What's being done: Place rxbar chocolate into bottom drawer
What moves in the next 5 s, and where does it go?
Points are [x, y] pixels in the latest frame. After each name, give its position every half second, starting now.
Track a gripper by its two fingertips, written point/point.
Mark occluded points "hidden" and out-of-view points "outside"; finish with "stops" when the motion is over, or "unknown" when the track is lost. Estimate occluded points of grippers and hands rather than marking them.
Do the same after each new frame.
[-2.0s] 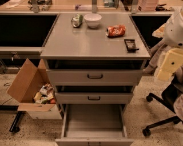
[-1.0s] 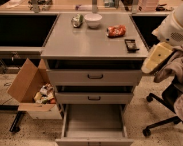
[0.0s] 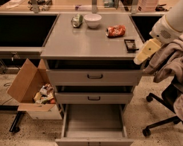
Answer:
robot gripper with yellow fingers: [136, 62]/[156, 39] [131, 54]/[153, 36] [126, 49]/[148, 34] [121, 47]/[146, 35] [116, 45]/[143, 36] [112, 43]/[141, 37] [110, 40]/[140, 37] [110, 42]/[139, 38] [111, 46]/[139, 42] [113, 49]/[139, 45] [115, 50]/[140, 46]

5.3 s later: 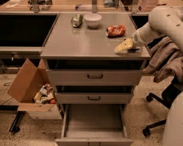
black rxbar chocolate bar: [131, 46] [131, 45] [132, 45] [132, 45] [131, 46] [131, 46] [131, 47] [133, 54] [135, 57] [135, 59] [133, 71]
robot gripper with yellow fingers: [116, 50]/[141, 48] [121, 49]/[138, 47] [125, 48]/[136, 46] [128, 48]/[134, 45] [128, 49]/[134, 46] [127, 49]/[133, 46] [127, 50]/[133, 46] [132, 58]/[138, 52] [134, 61]/[140, 55] [135, 64]/[140, 57] [132, 76]/[137, 67]

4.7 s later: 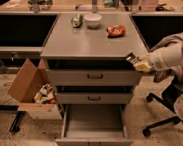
black rxbar chocolate bar: [135, 61] [132, 73] [130, 80] [123, 91] [117, 104] [115, 109] [112, 113] [104, 118] [101, 122] [99, 124] [98, 125]
robot gripper with yellow fingers: [134, 66]/[139, 58] [132, 79]/[136, 69] [130, 86]/[133, 76] [123, 97]/[126, 87] [118, 109]/[119, 99] [116, 114]/[117, 105] [112, 118]/[113, 108] [106, 122]/[106, 113] [103, 125]/[102, 117] [101, 128]/[101, 120] [100, 129]/[100, 121]

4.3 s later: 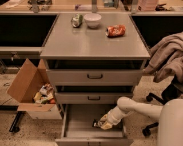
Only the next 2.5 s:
black rxbar chocolate bar: [99, 124] [99, 125] [98, 126] [98, 127] [98, 129] [101, 133]
robot gripper with yellow fingers: [101, 127]/[101, 120] [100, 128]/[100, 121] [100, 129]/[100, 122] [99, 130]/[100, 123] [99, 131]/[99, 125] [100, 135]/[100, 123]

